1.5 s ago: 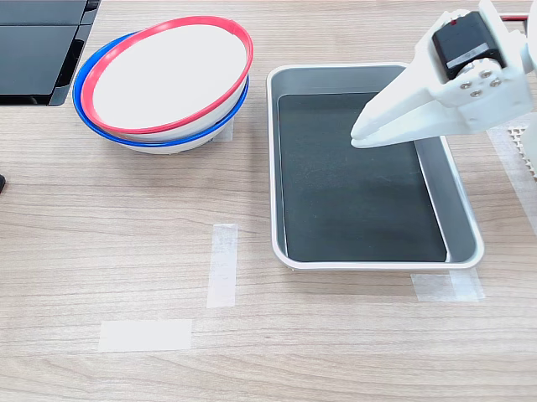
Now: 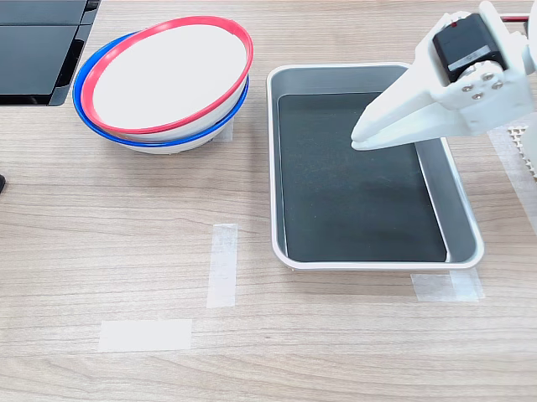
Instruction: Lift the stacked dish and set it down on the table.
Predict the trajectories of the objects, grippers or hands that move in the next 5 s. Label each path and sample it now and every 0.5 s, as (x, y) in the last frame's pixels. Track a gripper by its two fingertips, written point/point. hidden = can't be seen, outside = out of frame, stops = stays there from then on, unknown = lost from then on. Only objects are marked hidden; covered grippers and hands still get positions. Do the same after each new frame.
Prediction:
white dish with red rim: (166, 79) (166, 79) (166, 79) (161, 71) (154, 61) (147, 51) (131, 138) (118, 231) (123, 247) (129, 263) (129, 263)
white robot gripper: (352, 137)/(352, 147) (304, 87)/(323, 106) (256, 37)/(294, 65) (242, 28)/(274, 57) (236, 30)/(255, 57) (231, 32)/(236, 58) (224, 101)/(231, 122) (217, 172)/(231, 186) (209, 179)/(235, 182) (201, 185)/(239, 178) (292, 140)/(306, 143)

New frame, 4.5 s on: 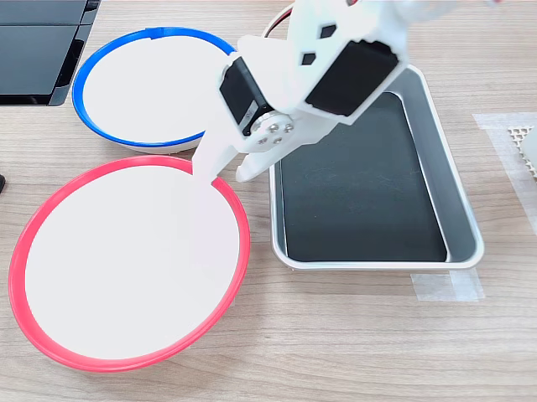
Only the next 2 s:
white robot gripper: (201, 185)/(239, 178) (292, 140)/(306, 143) (348, 119)/(349, 128) (351, 128)/(352, 137) (351, 128)/(352, 137)

